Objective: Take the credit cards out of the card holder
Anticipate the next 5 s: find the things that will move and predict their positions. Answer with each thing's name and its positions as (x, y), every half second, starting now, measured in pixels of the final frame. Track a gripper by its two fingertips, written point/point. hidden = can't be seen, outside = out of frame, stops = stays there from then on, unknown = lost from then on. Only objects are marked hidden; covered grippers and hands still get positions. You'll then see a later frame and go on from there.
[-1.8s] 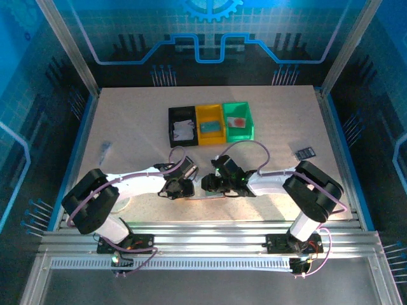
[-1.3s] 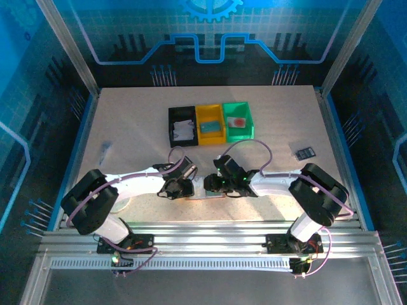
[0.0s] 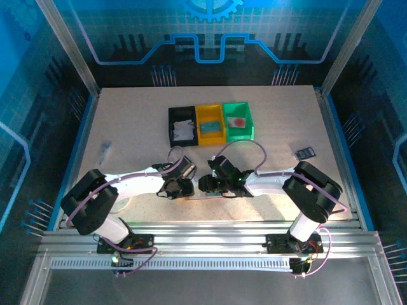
robot's right gripper: (201, 185)/(206, 185) (201, 185)/(206, 185) (200, 184)/(204, 185) (201, 184)/(204, 184) (203, 184)/(203, 184) (205, 185)/(205, 185) (209, 185)/(209, 185) (213, 187)/(213, 187) (216, 186)/(216, 186) (209, 184)/(212, 184) (208, 185)/(213, 185)

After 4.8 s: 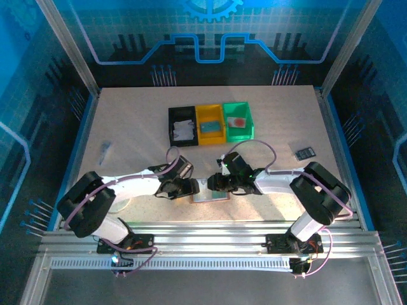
white patterned credit card: (203, 189) (203, 189) (203, 189) (205, 188) (213, 182) (221, 175) (220, 175) (214, 179) (212, 180) (210, 180) (205, 190)
robot's left gripper: (182, 196)/(195, 193) (182, 197)/(196, 194) (182, 197)/(196, 194) (182, 197)/(196, 194) (182, 197)/(196, 194) (186, 190)/(200, 190) (189, 178)/(201, 180) (202, 176)/(209, 177) (207, 177)/(209, 178) (208, 178)/(208, 178) (208, 181)/(208, 181)
robot's right gripper: (208, 185)/(213, 185) (207, 185)/(212, 185) (206, 186)/(209, 187) (207, 186)/(207, 186) (216, 181)/(216, 181) (226, 171)/(226, 171) (226, 173)/(226, 173) (219, 176)/(219, 176) (215, 177)/(215, 177) (215, 177)/(215, 177) (218, 179)/(223, 176)

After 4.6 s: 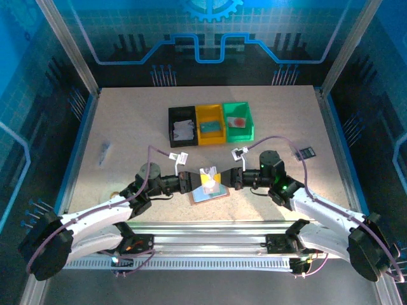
white patterned credit card: (209, 180) (204, 192) (200, 203) (199, 212) (199, 212) (198, 210) (208, 187) (213, 169) (212, 167) (211, 164) (197, 151)
robot's left gripper: (208, 178)/(208, 178) (206, 182)/(206, 182) (197, 200)/(197, 200) (199, 207)/(199, 207) (200, 208)/(200, 208) (198, 205)/(202, 208) (186, 184)/(194, 191) (198, 178)/(204, 180) (204, 171)/(207, 171) (205, 167)/(205, 167) (200, 160)/(200, 160)
robot's right gripper: (215, 177)/(215, 177) (220, 179)/(226, 175) (215, 193)/(217, 187) (210, 202)/(211, 196) (207, 205)/(207, 202) (207, 203)/(207, 203) (222, 180)/(222, 180) (226, 167)/(226, 167) (223, 165)/(223, 165) (221, 164)/(221, 164) (225, 165)/(229, 165)

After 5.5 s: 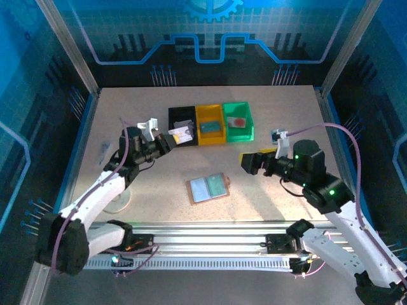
white patterned credit card: (181, 135) (180, 130) (179, 125) (180, 123) (182, 124) stops
robot's left gripper: (178, 139)/(178, 139) (176, 129)/(176, 129) (180, 123)/(180, 123) (181, 124)/(181, 124) (183, 125)/(183, 125) (183, 126)/(184, 125) (181, 126)/(185, 123) (179, 122)/(185, 119) (171, 107)/(183, 102) (163, 145)/(183, 144) (166, 177)/(186, 175)
robot's right gripper: (242, 155)/(259, 152) (261, 162)/(285, 158) (265, 171)/(289, 167) (266, 170)/(290, 166) (266, 169)/(290, 165) (266, 169)/(290, 165) (266, 169)/(289, 165) (266, 169)/(290, 165) (266, 169)/(290, 165) (264, 170)/(287, 166) (253, 174)/(276, 169)

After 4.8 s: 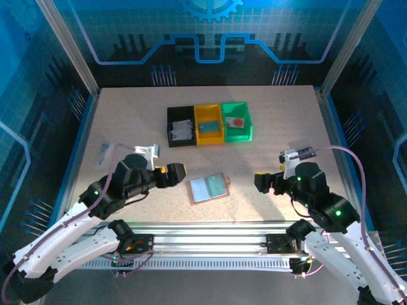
robot's left gripper: (165, 169)/(184, 168) (173, 182)/(192, 178) (186, 185)/(201, 181) (196, 186)/(207, 182) (203, 186)/(211, 183) (205, 186)/(212, 183) (206, 189)/(212, 187) (206, 189)/(211, 187) stops
robot's right gripper: (257, 173)/(280, 167) (241, 181)/(261, 174) (226, 187)/(235, 185) (222, 183)/(224, 183) (222, 181)/(223, 181) (223, 180)/(223, 180) (223, 182)/(223, 182) stops

